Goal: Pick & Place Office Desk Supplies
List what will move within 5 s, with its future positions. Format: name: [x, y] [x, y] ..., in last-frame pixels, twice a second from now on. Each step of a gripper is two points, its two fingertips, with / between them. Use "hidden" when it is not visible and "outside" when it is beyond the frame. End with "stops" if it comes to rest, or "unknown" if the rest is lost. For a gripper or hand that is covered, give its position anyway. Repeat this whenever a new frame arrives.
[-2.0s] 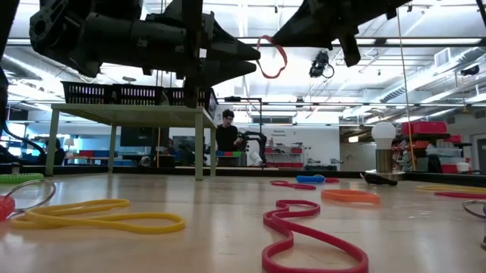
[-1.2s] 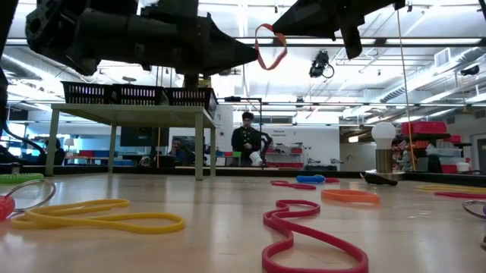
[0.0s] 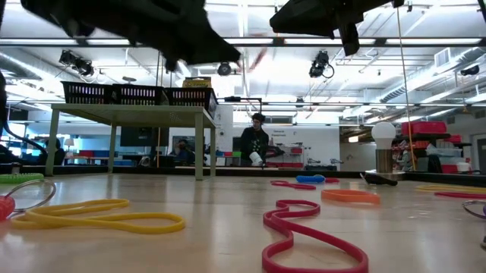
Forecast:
small red rubber band: [252, 55] [154, 32] [131, 26] [124, 53] hidden hidden hidden hidden hidden hidden hidden
robot's left gripper: [239, 55]/[239, 55] [165, 24]/[165, 24] [126, 16]/[126, 16] [114, 32]/[114, 32] [108, 76]/[108, 76] [98, 87]/[104, 90] [122, 54]/[126, 52] [158, 55]/[158, 54] [165, 69]/[165, 68] [171, 72]/[171, 71] [171, 72]/[171, 71]
robot's right gripper: [272, 23]/[275, 28] [273, 30]/[277, 36] [276, 36]/[276, 37] [276, 36]/[277, 37] [275, 36]/[276, 37] [275, 36]/[276, 37] [279, 53]/[280, 54] [305, 106]/[305, 106] [381, 137]/[382, 137] [399, 168]/[405, 170] [384, 178]/[396, 183]

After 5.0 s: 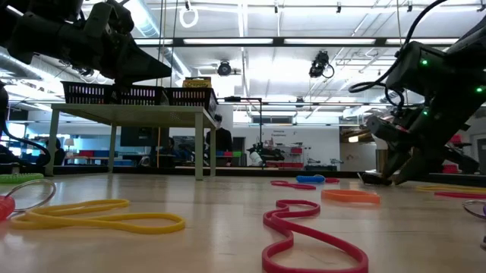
black coil keychain: [376, 179] [374, 179] [377, 179] [375, 180] [377, 181] [380, 182] [374, 177] [330, 137] [292, 99] [280, 80] [279, 75]
robot's left gripper: [171, 72]/[171, 71] [171, 72]/[171, 71] [171, 72]/[171, 71] [171, 72]/[171, 71] [171, 72]/[171, 71] [171, 72]/[171, 71] [171, 72]/[171, 71] [171, 72]/[171, 71] [176, 39]/[176, 37] [219, 46]/[219, 43] [257, 71]/[264, 52]
robot's right gripper: [384, 178]/[396, 183] [384, 179]/[387, 180] [383, 179]/[389, 181] [375, 178]/[383, 181] [372, 180]/[385, 186] [369, 163]/[382, 169] [377, 192]/[381, 192] [329, 142]/[330, 143] [302, 94]/[302, 95] [290, 77]/[291, 78] [290, 70]/[290, 71]

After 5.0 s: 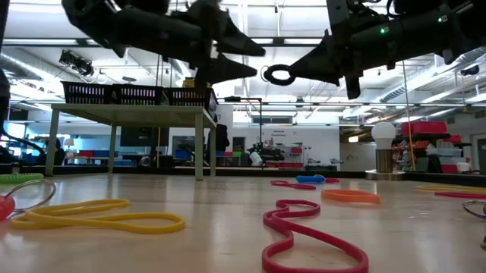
black coil keychain: [279, 75] [251, 55] [223, 36] hidden hidden hidden hidden hidden hidden hidden hidden
robot's left gripper: [257, 71]/[264, 52] [272, 67]/[275, 63] [230, 39]/[231, 38] [159, 43]/[160, 43] [153, 84]/[155, 84] [142, 81]/[150, 81] [162, 58]/[164, 58] [188, 66]/[188, 66] [195, 76]/[195, 76] [195, 81]/[195, 81] [194, 83]/[194, 82]
robot's right gripper: [290, 70]/[290, 71] [288, 57]/[289, 58] [286, 55]/[291, 67] [288, 63]/[289, 66] [289, 65]/[289, 66] [288, 66]/[289, 67] [288, 66]/[289, 67] [289, 68]/[289, 68] [292, 84]/[293, 85] [356, 132]/[356, 132] [466, 164]/[462, 165]

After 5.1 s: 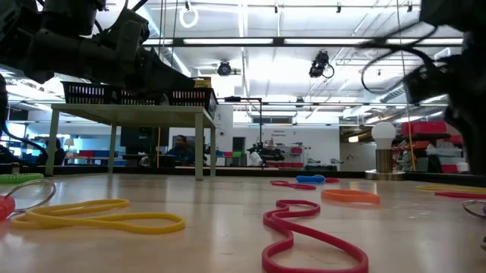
long red rubber band: [466, 195] [466, 193] [448, 189] [318, 112] [254, 64] [244, 56] [230, 72] [178, 73] [126, 74] [97, 79] [95, 84]
robot's left gripper: [194, 83]/[194, 83] [198, 86]/[198, 85] [192, 76]/[192, 75] [190, 86]/[185, 70] [233, 79]/[239, 65] [251, 76]/[256, 70] [212, 63]/[212, 63] [158, 31]/[158, 31] [123, 44]/[123, 45] [92, 75]/[93, 75] [88, 75]/[88, 75]
robot's right gripper: outside/[479, 174] outside [470, 187]/[470, 187] [297, 78]/[297, 78] [255, 48]/[256, 48] [256, 41]/[256, 41] [259, 47]/[260, 52] [263, 59]/[264, 61] stops

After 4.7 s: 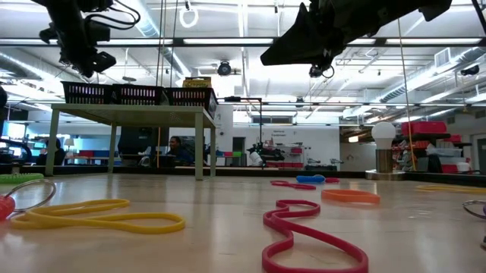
red coil keychain: [6, 205] [6, 205] [6, 205] [6, 205] [6, 205] [6, 205] [6, 205] [6, 205] [50, 155] [124, 73] [139, 65]
robot's left gripper: [88, 75]/[88, 75] [97, 78]/[97, 78] [102, 81]/[109, 82] [85, 79]/[92, 82] [93, 58]/[94, 57] [126, 70]/[126, 70] [53, 121]/[47, 116] [12, 190]/outside [7, 171]/[4, 171] [129, 59]/[129, 59] [133, 59]/[133, 59]
robot's right gripper: [263, 60]/[263, 60] [263, 60]/[264, 60] [263, 60]/[263, 60] [263, 59]/[263, 60] [263, 59]/[263, 60] [269, 67]/[269, 68] [293, 79]/[293, 79] stops

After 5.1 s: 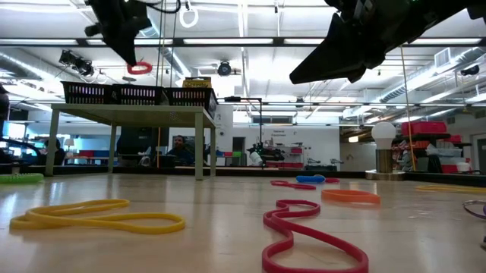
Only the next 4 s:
red coil keychain: [140, 67] [141, 92] hidden hidden hidden hidden hidden hidden hidden
long red rubber band: [307, 236] [307, 236] [307, 236] [307, 236] [307, 236] [307, 236] [307, 236] [305, 235] [297, 232]
robot's left gripper: [134, 64]/[134, 64] [139, 91]/[142, 92] [143, 62]/[146, 62] [186, 68]/[187, 67] [183, 80]/[183, 80] [183, 85]/[183, 85] [183, 85]/[183, 84] [186, 88]/[186, 88] [189, 90]/[189, 90]
robot's right gripper: [292, 78]/[292, 79] [292, 78]/[292, 79] [293, 83]/[293, 84] [288, 109]/[288, 109] [294, 107]/[294, 113] [328, 133]/[310, 138] [310, 144]/[275, 147] [314, 221]/[278, 206] [293, 219]/[284, 215]

